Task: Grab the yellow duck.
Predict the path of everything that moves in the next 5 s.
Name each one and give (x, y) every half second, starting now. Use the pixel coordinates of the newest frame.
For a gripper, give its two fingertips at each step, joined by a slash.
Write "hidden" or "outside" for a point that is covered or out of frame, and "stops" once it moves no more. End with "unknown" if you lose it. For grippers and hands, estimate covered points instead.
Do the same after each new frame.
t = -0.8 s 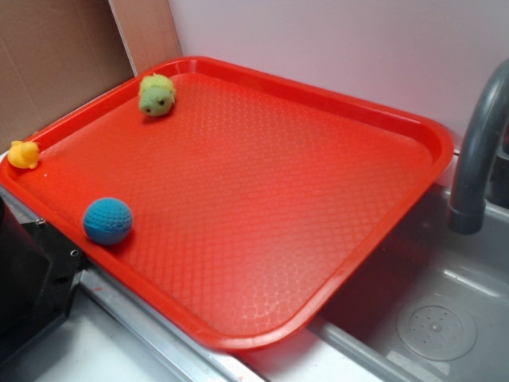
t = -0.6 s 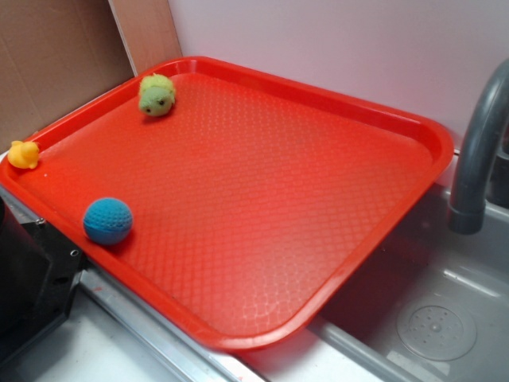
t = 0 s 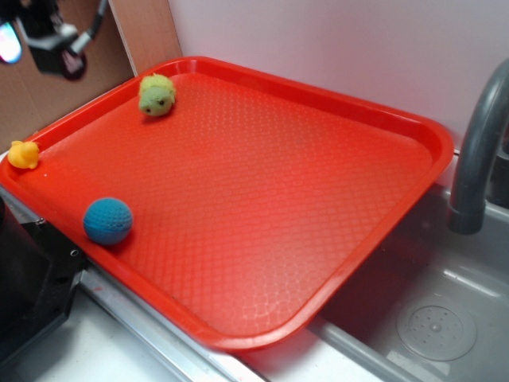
yellow rubber duck: (24, 155) (24, 155) (24, 155) (24, 155) (24, 155) (14, 160) (3, 163) stops
robot's right gripper: (16, 58)/(68, 71) (11, 122)/(67, 127) outside/(50, 146) (1, 141)/(50, 158) (24, 138)/(65, 155) (24, 152)/(40, 159) (4, 145)/(33, 159) outside/(43, 164) outside/(24, 166) outside/(20, 172) outside/(15, 170)

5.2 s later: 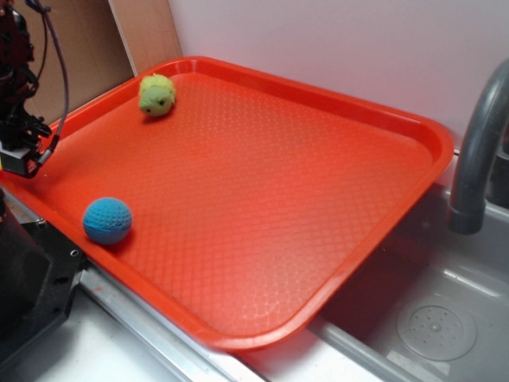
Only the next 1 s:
yellow rubber duck: (1, 163) (15, 113) (66, 67)
robot's right gripper: outside/(15, 167) (8, 103)/(42, 114) (76, 59)/(105, 72)

